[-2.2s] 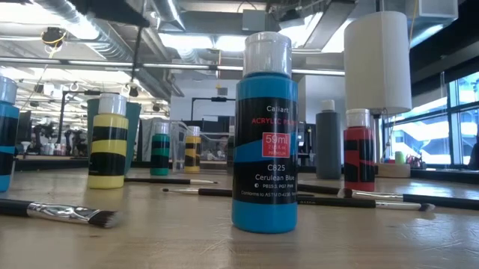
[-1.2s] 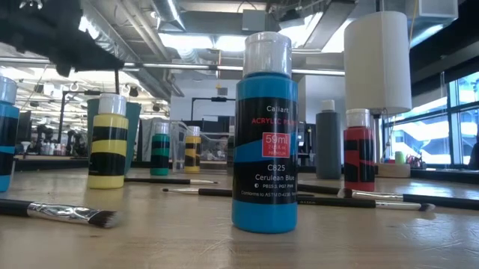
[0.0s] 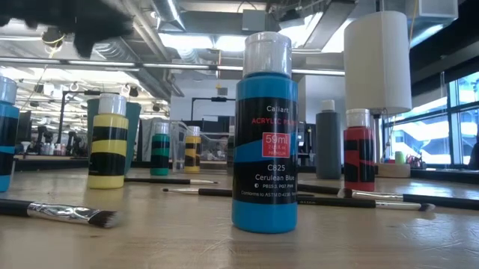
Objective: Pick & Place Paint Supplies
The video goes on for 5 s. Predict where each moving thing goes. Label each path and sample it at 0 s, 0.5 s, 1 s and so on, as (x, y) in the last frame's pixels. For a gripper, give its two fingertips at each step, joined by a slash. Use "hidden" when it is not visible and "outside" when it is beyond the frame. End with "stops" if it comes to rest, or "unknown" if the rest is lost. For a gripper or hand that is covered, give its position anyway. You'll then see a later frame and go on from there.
robot's left gripper: (135, 30)/(133, 20) outside outside outside outside outside outside outside outside outside outside

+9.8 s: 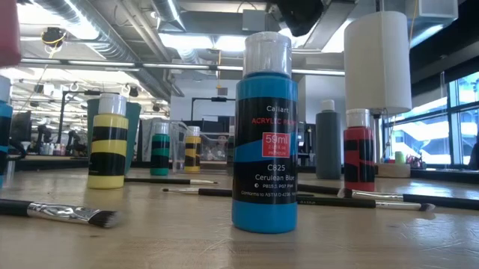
pink paint bottle: (6, 28) hidden hidden (166, 22) (175, 48) (192, 67) (207, 77) (201, 87) (201, 97) (195, 98) (195, 95)
robot's left gripper: outside outside outside outside (163, 22)/(157, 19) (198, 41)/(194, 40) (203, 50)/(200, 49) (197, 62)/(194, 60) (197, 72)/(194, 71) (193, 72)/(190, 71) (192, 68)/(189, 66)

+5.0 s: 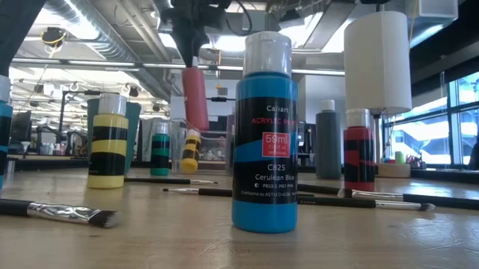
pink paint bottle: (195, 95) (199, 88) (200, 85) (199, 84) (203, 80) (207, 77) (208, 86) (207, 95) (206, 103) (205, 104) (204, 114)
robot's left gripper: (192, 68)/(189, 66) (195, 61)/(192, 59) (196, 59)/(192, 57) (196, 57)/(192, 54) (198, 50)/(195, 48) (198, 53)/(195, 51) (201, 68)/(199, 66) (202, 79)/(199, 77) (202, 79)/(200, 76) (201, 79)/(198, 76) (201, 89)/(199, 86)

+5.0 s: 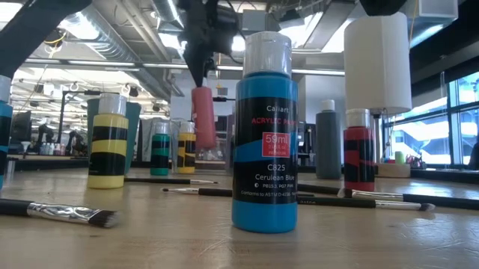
pink paint bottle: (204, 114) (201, 125) (200, 137) stops
robot's left gripper: (201, 89)/(199, 86) (201, 101)/(199, 99) (201, 112)/(199, 110) stops

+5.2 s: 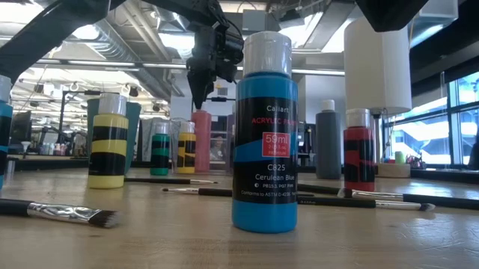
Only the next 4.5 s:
robot's left gripper: (199, 111)/(198, 108) (199, 112)/(198, 108) (200, 112)/(198, 108) (198, 112)/(196, 109) (201, 111)/(198, 108) (201, 111)/(197, 108) (201, 95)/(198, 92) (194, 56)/(194, 52) outside outside

